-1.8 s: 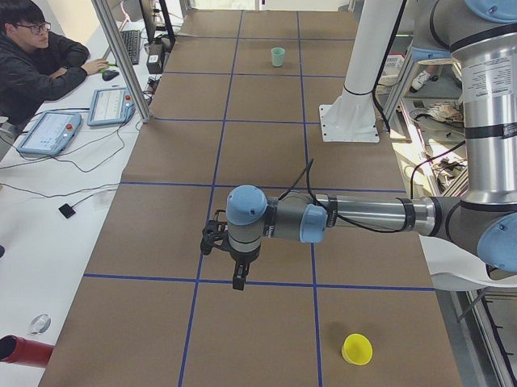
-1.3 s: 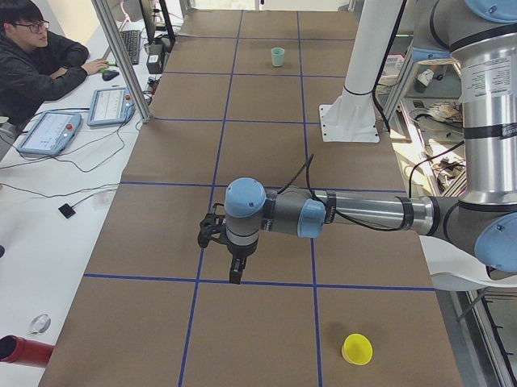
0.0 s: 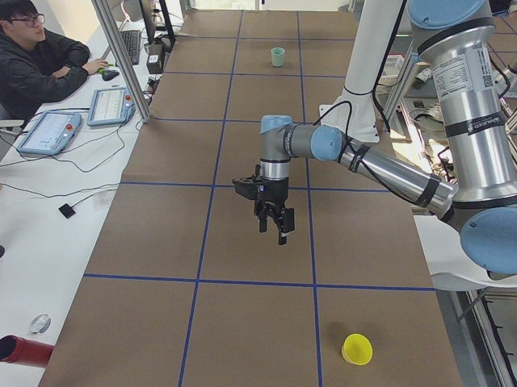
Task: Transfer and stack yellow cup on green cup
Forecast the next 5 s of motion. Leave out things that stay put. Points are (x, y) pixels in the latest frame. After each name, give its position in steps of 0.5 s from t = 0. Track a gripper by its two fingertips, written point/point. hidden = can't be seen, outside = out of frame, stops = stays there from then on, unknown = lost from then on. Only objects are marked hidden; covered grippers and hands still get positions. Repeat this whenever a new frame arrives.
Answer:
yellow cup: (356, 349) (356, 349) (356, 349) (356, 349) (356, 349) (356, 349) (356, 349) (357, 353) (358, 357) (361, 363) (364, 368)
robot's left gripper: (281, 244)/(264, 233) (317, 267)/(290, 262) (342, 285)/(312, 290) (345, 309)/(316, 317) (349, 317)/(321, 327) (352, 323)/(326, 333) (356, 334)/(330, 344) (363, 344)/(336, 356) (368, 353)/(341, 366) (371, 362)/(344, 375) (373, 372)/(352, 382)

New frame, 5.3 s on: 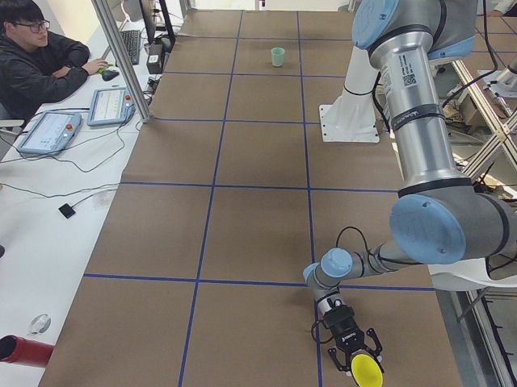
yellow cup: (366, 371) (330, 362) (292, 331) (253, 258) (213, 184) (193, 125) (226, 107) (237, 102) (248, 97) (258, 93) (258, 92)
robot's left gripper: (382, 375)/(360, 385) (381, 371)/(357, 379) (286, 349)/(263, 350) (183, 281)/(169, 274) (152, 189)/(152, 175) (191, 135)/(198, 122) (227, 115)/(236, 103) (248, 106)/(258, 97) (255, 102)/(266, 94) (257, 101)/(267, 92) (257, 98)/(267, 90)
robot's right gripper: (263, 7)/(261, 1) (261, 6)/(259, 1) (258, 7)/(256, 1) (254, 14)/(250, 8) (244, 25)/(240, 18) (232, 48)/(230, 42) (233, 69)/(234, 64) (244, 80)/(244, 77) (252, 86)/(252, 84) (255, 90)/(255, 88) (258, 92)/(258, 90)

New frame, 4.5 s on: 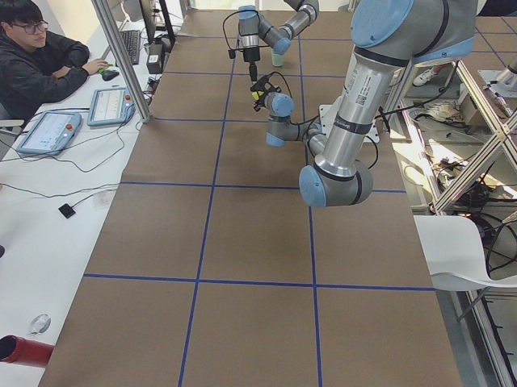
yellow cup: (258, 93) (258, 92) (258, 92) (258, 92) (257, 91) (237, 72) (238, 55) (249, 41) (262, 39) (275, 40) (276, 42)
robot's left gripper: (257, 101)/(267, 92) (257, 99)/(267, 90) (256, 98)/(267, 89) (257, 98)/(267, 89) (255, 99)/(269, 87) (250, 103)/(263, 89) (223, 114)/(235, 98) (196, 130)/(207, 112) (184, 148)/(194, 130) (177, 159)/(188, 141) (177, 163)/(187, 144)
robot's right gripper: (255, 90)/(255, 87) (257, 92)/(257, 90) (259, 92)/(259, 91) (260, 91)/(260, 91) (259, 90)/(259, 90) (238, 70)/(239, 70) (224, 46)/(224, 46) (243, 35)/(243, 34) (263, 30)/(263, 30) (272, 35)/(272, 34) (273, 37)/(272, 37)

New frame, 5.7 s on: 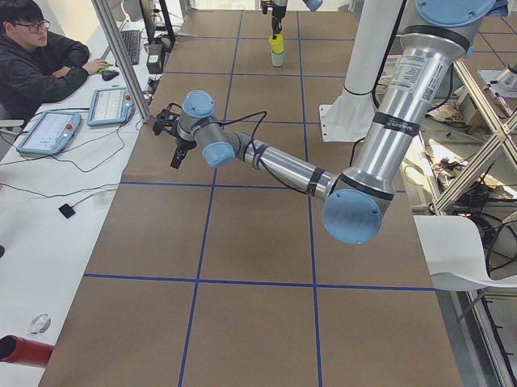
robot's left gripper: (176, 165)/(186, 146) (176, 167)/(186, 148) (167, 192)/(179, 171) (168, 252)/(185, 229) (181, 282)/(195, 256) (191, 292)/(204, 265) (205, 286)/(216, 258) (224, 285)/(232, 257) stops
robot's right gripper: (274, 39)/(274, 39) (274, 42)/(273, 39) (273, 42)/(270, 34) (264, 41)/(262, 33) (256, 24)/(253, 16) (257, 11)/(255, 5) (259, 9)/(258, 4) stops

